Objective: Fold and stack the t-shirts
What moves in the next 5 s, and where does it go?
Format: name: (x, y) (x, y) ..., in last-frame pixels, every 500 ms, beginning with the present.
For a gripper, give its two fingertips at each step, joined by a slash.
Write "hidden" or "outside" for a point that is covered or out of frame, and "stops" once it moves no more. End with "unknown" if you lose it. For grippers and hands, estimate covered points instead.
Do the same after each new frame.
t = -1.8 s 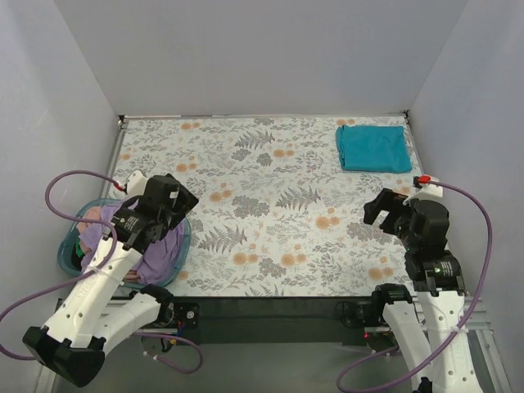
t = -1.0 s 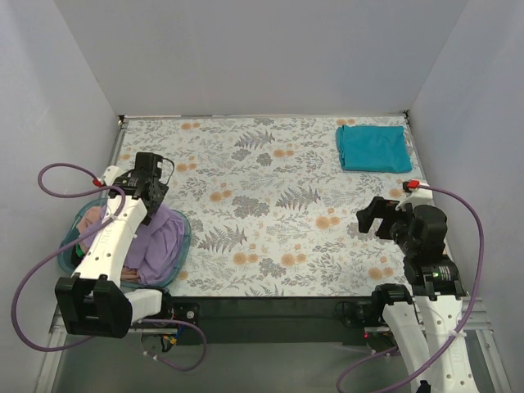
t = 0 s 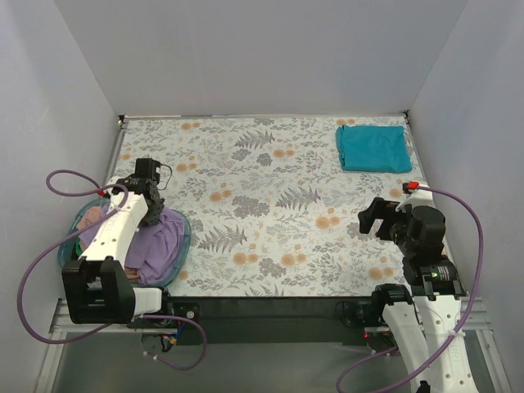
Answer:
purple t-shirt: (146, 243) (146, 229) (202, 181) (273, 196) (267, 209) (260, 214) (258, 215) (281, 188) (290, 164) (304, 213) (284, 225)
robot's left gripper: (152, 220)/(154, 216) (147, 163)/(148, 161) (283, 89)/(284, 88) (326, 85)/(328, 85) (235, 132)/(236, 131) (197, 176)/(198, 175) (195, 182)/(196, 181) (193, 171)/(194, 170) (159, 100)/(160, 99) (121, 119)/(121, 119) (181, 96)/(182, 95)
robot's right gripper: (360, 213)/(387, 216) (361, 213)/(388, 216) (357, 207)/(383, 211) (355, 207)/(382, 210) (332, 232)/(353, 234) (320, 229)/(344, 230) (317, 206)/(330, 209) (330, 186)/(330, 186) (420, 97)/(420, 97) (513, 115)/(513, 115) (415, 64)/(415, 64)

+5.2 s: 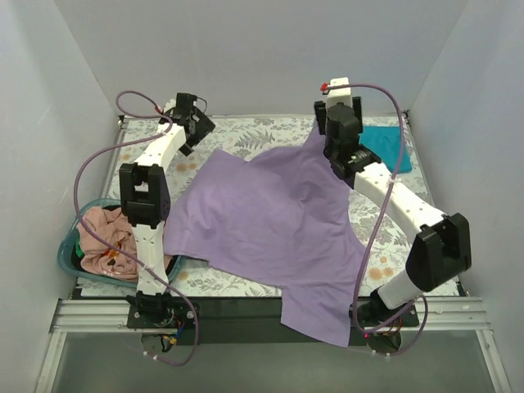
purple t-shirt: (274, 227) (276, 229) (276, 229) (276, 229) (276, 229) (281, 213) (294, 191) (297, 184) stops
robot's left gripper: (193, 150)/(210, 131) (182, 139)/(202, 118) (196, 177)/(218, 160) (207, 173)/(228, 158) (206, 173)/(227, 158) (210, 168)/(229, 153) (223, 141)/(239, 125) (204, 167)/(225, 149) (203, 228)/(223, 208) (205, 225)/(221, 204) (207, 222)/(208, 221)
robot's right gripper: (332, 114)/(353, 111) (318, 131)/(347, 129) (328, 189)/(355, 192) (332, 175)/(352, 179) (337, 175)/(337, 175) (349, 139)/(349, 139) (357, 114)/(376, 116) (356, 166)/(383, 174) (345, 233)/(368, 244) (344, 236)/(367, 247) (348, 238)/(372, 250)

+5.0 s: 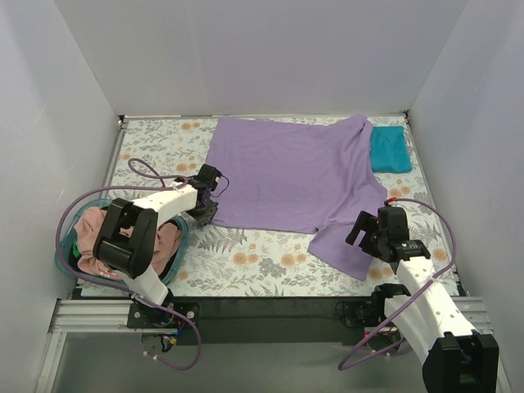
robot's left gripper: (207, 222)/(210, 219) (207, 221)/(208, 220) (207, 225)/(208, 224) (207, 224)/(208, 223) (207, 222)/(207, 221) (203, 218)/(204, 217) (203, 227)/(204, 226) (210, 215)/(211, 214) (206, 202)/(207, 201) (204, 198)/(207, 194) (191, 198)/(209, 176)
robot's right gripper: (348, 238)/(372, 250) (342, 245)/(365, 257) (338, 261)/(361, 273) (343, 266)/(365, 277) (358, 244)/(358, 244) (386, 234)/(386, 234) (393, 240)/(393, 240) (377, 213)/(377, 213) (379, 184)/(379, 184) (368, 167)/(368, 167) (347, 166)/(371, 175)

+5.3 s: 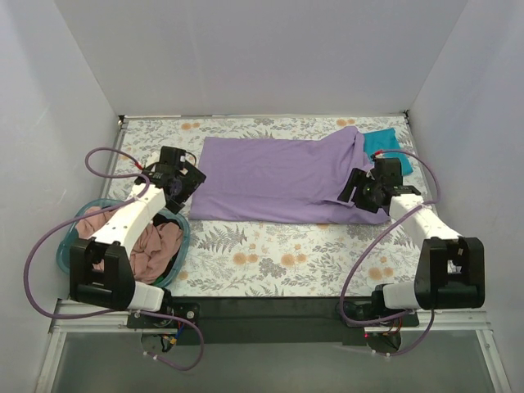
purple t-shirt: (292, 180) (292, 180) (292, 180) (292, 180) (292, 180) (292, 180) (295, 183) (303, 190) (304, 193) (303, 194) (304, 206)
folded teal t-shirt: (373, 156) (373, 156) (373, 156) (373, 156) (373, 156) (373, 156) (374, 158) (378, 163) (380, 165) stops
blue plastic laundry basket: (124, 243) (124, 243) (124, 243) (124, 243) (124, 243) (124, 243) (122, 244) (115, 245) (110, 246) stops
crumpled pink t-shirt: (129, 242) (129, 242) (129, 242) (129, 242) (129, 242) (129, 242) (126, 243) (120, 243) (115, 244) stops
robot's left gripper: (183, 204)/(201, 182) (183, 210)/(201, 187) (183, 211)/(202, 189) (185, 211)/(203, 189) (194, 211)/(214, 190) (210, 217)/(230, 198) (209, 227)/(229, 208) (214, 248)/(236, 229) (202, 239)/(221, 220) (210, 227)/(211, 226) (213, 243)/(214, 242)
robot's right gripper: (339, 198)/(356, 205) (341, 204)/(347, 206) (341, 187)/(341, 187) (319, 156)/(324, 158) (337, 183)/(361, 192) (366, 218)/(380, 228) (386, 228)/(386, 228) (392, 243)/(392, 243) (391, 246)/(391, 246) (392, 245)/(392, 245) (407, 244)/(407, 244)

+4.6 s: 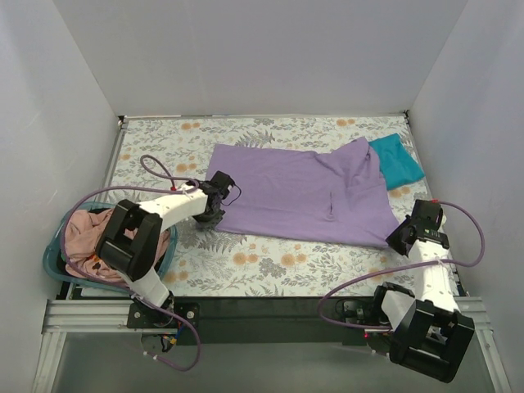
purple t-shirt: (302, 194) (304, 208) (305, 219) stops
blue plastic laundry basket: (111, 246) (110, 246) (109, 246) (109, 246) (110, 246) (121, 243) (133, 239) stops
crumpled pink t-shirt: (115, 245) (114, 244) (114, 244) (114, 244) (115, 244) (126, 241) (138, 237) stops
robot's left gripper: (210, 227)/(211, 226) (213, 243)/(214, 242) (205, 268)/(215, 262) (192, 239)/(217, 219) (168, 231)/(187, 207) (183, 234)/(203, 212) (191, 216)/(211, 194) (208, 172)/(231, 154) (197, 179)/(217, 167) (198, 182)/(206, 176) (205, 185)/(206, 184)
robot's right gripper: (392, 245)/(392, 245) (407, 244)/(407, 244) (414, 248)/(423, 258) (398, 230)/(423, 249) (375, 232)/(402, 245) (373, 228)/(400, 242) (370, 224)/(397, 237) (356, 172)/(382, 180) (340, 139)/(361, 141) (344, 151)/(360, 151) (353, 157)/(355, 157)

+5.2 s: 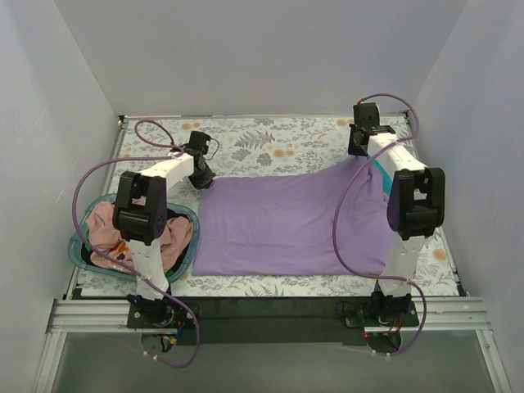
purple t-shirt: (305, 222) (301, 225) (300, 228) (300, 228) (300, 228) (301, 231) (301, 236) stops
blue plastic laundry basket: (134, 238) (134, 238) (134, 238) (134, 238) (134, 238) (134, 238) (134, 238) (133, 239) (122, 241) stops
crumpled pink t-shirt: (139, 237) (139, 237) (139, 237) (139, 237) (139, 237) (139, 237) (139, 237) (138, 237) (128, 240) stops
robot's left gripper: (206, 187)/(207, 186) (204, 189)/(205, 188) (203, 182)/(210, 178) (205, 182)/(211, 177) (204, 182)/(205, 181) (202, 194)/(203, 194) (201, 203)/(202, 203) (203, 209)/(204, 208) (196, 221)/(207, 212) (209, 208)/(227, 194) (220, 219)/(240, 206)
robot's right gripper: (357, 153)/(357, 153) (362, 174)/(362, 174) (363, 180)/(363, 180) (361, 182)/(361, 182) (360, 181)/(360, 181) (363, 180)/(363, 180) (371, 200)/(371, 200) (377, 213)/(377, 213) (364, 231)/(376, 236) (359, 210)/(376, 216) (367, 220)/(367, 220)

